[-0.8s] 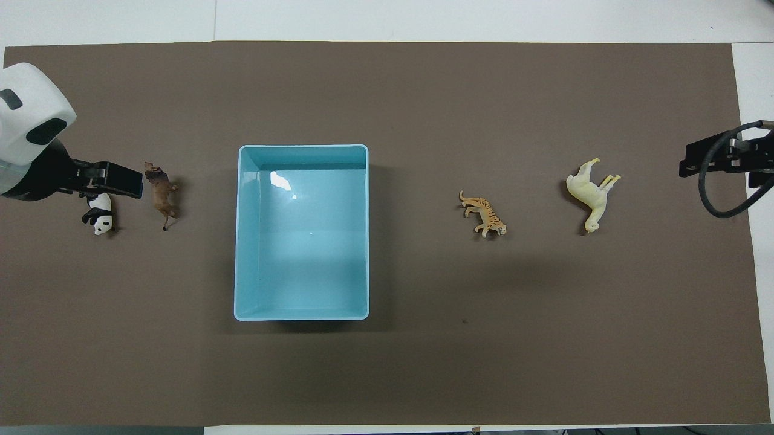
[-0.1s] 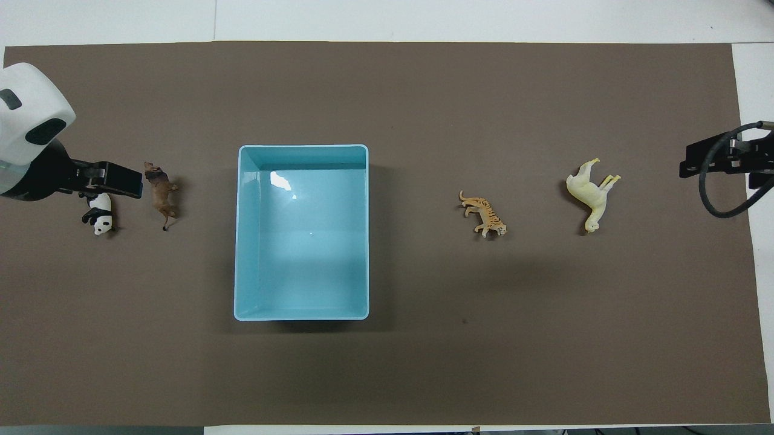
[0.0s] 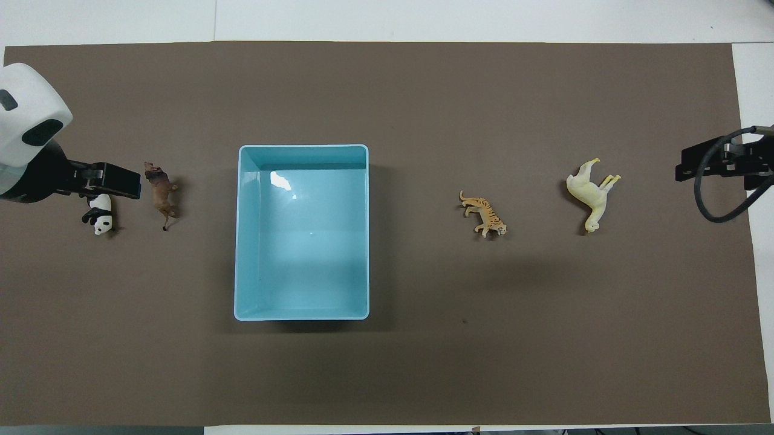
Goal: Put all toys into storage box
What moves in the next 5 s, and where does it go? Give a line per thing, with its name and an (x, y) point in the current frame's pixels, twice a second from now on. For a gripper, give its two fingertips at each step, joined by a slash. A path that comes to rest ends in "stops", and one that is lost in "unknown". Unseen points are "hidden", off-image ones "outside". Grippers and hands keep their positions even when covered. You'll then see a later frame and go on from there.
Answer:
brown toy lion: (161, 193) (161, 193) (161, 193) (161, 193) (162, 193) (174, 187) (232, 208) (281, 248) (285, 263) stops
cream toy llama: (590, 193) (590, 193) (590, 193) (590, 193) (590, 193) (589, 195) (588, 193) (577, 182) (484, 196) (347, 231) (329, 219)
robot's left gripper: (131, 188)/(66, 185) (131, 190)/(72, 191) (159, 183)/(112, 182) (172, 185)/(127, 185) (177, 187)/(146, 188) (171, 171)/(155, 174) (250, 193)/(231, 199) (271, 207)/(228, 222) (110, 172)/(54, 178) (80, 167)/(29, 168) (107, 181)/(61, 182)
robot's right gripper: (746, 181)/(681, 174) (666, 188)/(615, 200) (624, 179)/(586, 204) (609, 174)/(578, 204) (603, 179)/(573, 206) (595, 185)/(570, 208) (588, 189)/(575, 201) (604, 174)/(589, 185) (470, 192)/(446, 200) (353, 219)/(333, 225) (351, 211)/(319, 218)

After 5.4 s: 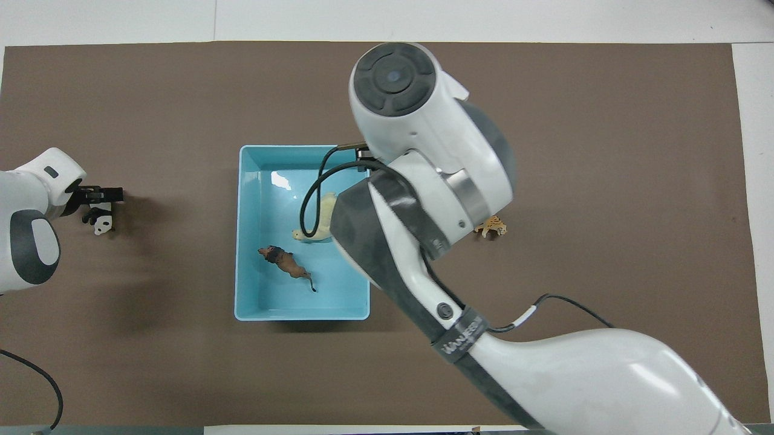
toy panda: (98, 211) (101, 208) (168, 186) (261, 226) (276, 238) stops
orange toy tiger: (484, 215) hidden (484, 215) (484, 215) (475, 210) (460, 202) hidden (324, 266) stops
robot's left gripper: (114, 190)/(69, 191) (106, 181)/(83, 182) (168, 159)/(142, 167) (262, 191)/(223, 208) (171, 177)/(113, 195) (100, 209)/(30, 211) (94, 220)/(27, 219) (97, 220)/(30, 219) (98, 220)/(33, 219) (103, 220)/(37, 219) (106, 220)/(41, 219)
robot's right gripper: (433, 162)/(381, 167) (503, 152)/(460, 172) (504, 188)/(470, 214) (498, 193)/(468, 218) (486, 204)/(471, 214) (427, 187)/(408, 195) (332, 218)/(313, 224) (370, 191)/(320, 197) (558, 90)/(498, 97) (713, 123)/(645, 123) (746, 187)/(677, 184)

